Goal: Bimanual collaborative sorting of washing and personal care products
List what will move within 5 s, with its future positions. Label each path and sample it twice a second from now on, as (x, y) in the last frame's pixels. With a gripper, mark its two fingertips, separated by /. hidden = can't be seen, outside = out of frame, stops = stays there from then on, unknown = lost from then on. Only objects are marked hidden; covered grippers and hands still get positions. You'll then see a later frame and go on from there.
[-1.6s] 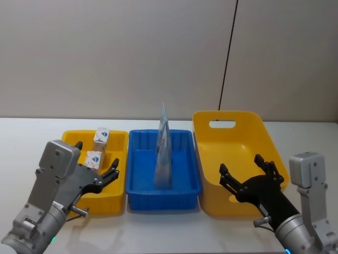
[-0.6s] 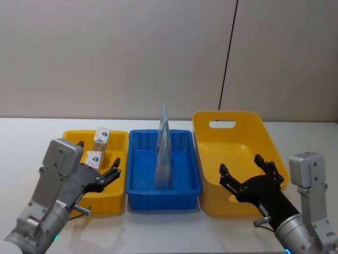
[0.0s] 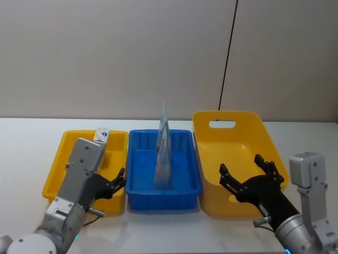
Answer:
robot's left gripper: (88, 156)/(121, 171) (77, 165)/(110, 178) (70, 161)/(104, 173) (74, 157)/(107, 168) (78, 158)/(110, 168) (83, 161)/(115, 171) (79, 160)/(111, 170) (75, 161)/(107, 170) (75, 160)/(106, 168) (74, 159)/(105, 166) (74, 162)/(105, 169)

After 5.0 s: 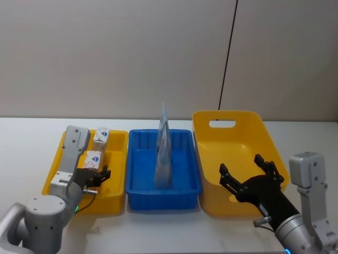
pink patterned tissue pack: (92, 169) (87, 169) (82, 168) (76, 162) (75, 152) (83, 147) (98, 153) (113, 169) (128, 186) (139, 198) (144, 205)
robot's left gripper: (74, 162)/(104, 169) (75, 164)/(97, 168) (79, 166)/(91, 167) (71, 157)/(84, 159) (68, 141)/(81, 145) (78, 135)/(91, 141) (93, 139)/(105, 148) (108, 151)/(117, 163) (126, 170)/(132, 185) (142, 184)/(146, 200) (147, 191)/(149, 207)

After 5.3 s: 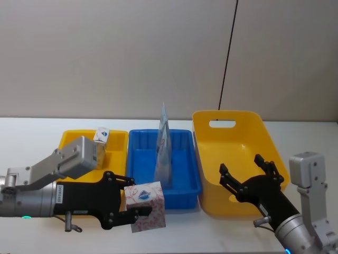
robot's right gripper: (221, 166)/(255, 155) (219, 165)/(252, 154) (213, 167)/(242, 149) (206, 174)/(229, 148) (199, 187)/(213, 155) (188, 201)/(194, 165) (175, 210)/(179, 172) (172, 218)/(173, 179) (169, 219)/(170, 179) (163, 221)/(163, 182) (154, 224)/(155, 186)

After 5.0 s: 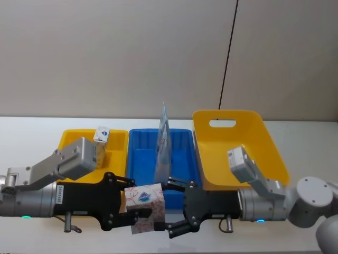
pink patterned tissue pack: (145, 208) (145, 208) (145, 207) (149, 204) (156, 201) (164, 198) (187, 195) (211, 181) (229, 162) (240, 147) (248, 135)
robot's left gripper: (149, 194)/(150, 211) (149, 194)/(150, 211) (149, 194)/(150, 211) (149, 193)/(150, 210) (149, 185)/(152, 220) (147, 183)/(151, 224) stops
robot's right gripper: (154, 224)/(155, 186) (142, 229)/(144, 191) (135, 223)/(137, 199) (134, 218)/(135, 202) (134, 216)/(135, 201) (148, 212)/(149, 196) (175, 208)/(177, 193) (198, 193)/(203, 179) (216, 170)/(223, 159) (229, 154)/(237, 146) (238, 142)/(248, 136)

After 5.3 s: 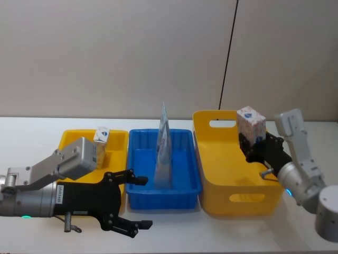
pink patterned tissue pack: (251, 128) (246, 119) (241, 116) (236, 133) (230, 150) (226, 154) (222, 154) (217, 159) stops
robot's right gripper: (242, 134)/(252, 130) (238, 123)/(249, 120) (233, 115)/(244, 112) (228, 113)/(240, 110) (218, 110)/(244, 104) (211, 104)/(240, 96) (201, 110)/(231, 101) (191, 133)/(222, 122) (185, 151)/(217, 139) (178, 161)/(209, 147) (167, 164)/(196, 149)

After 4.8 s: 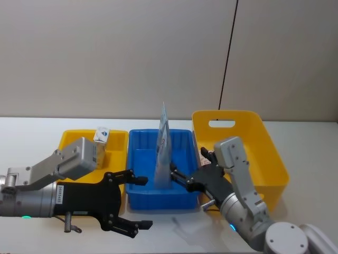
light blue refill pouch: (163, 160) (163, 160) (163, 160) (163, 160) (163, 160) (163, 160) (163, 158) (164, 150) (177, 119) (202, 104) (230, 112)
robot's right gripper: (171, 164)/(201, 149) (161, 164)/(190, 148) (156, 161)/(184, 146) (153, 158)/(181, 143) (149, 151)/(174, 139) (155, 146)/(166, 140) (160, 142)/(161, 142) (162, 130)/(163, 129) (174, 97)/(175, 97) (209, 82)/(210, 82) (233, 95)/(235, 95)

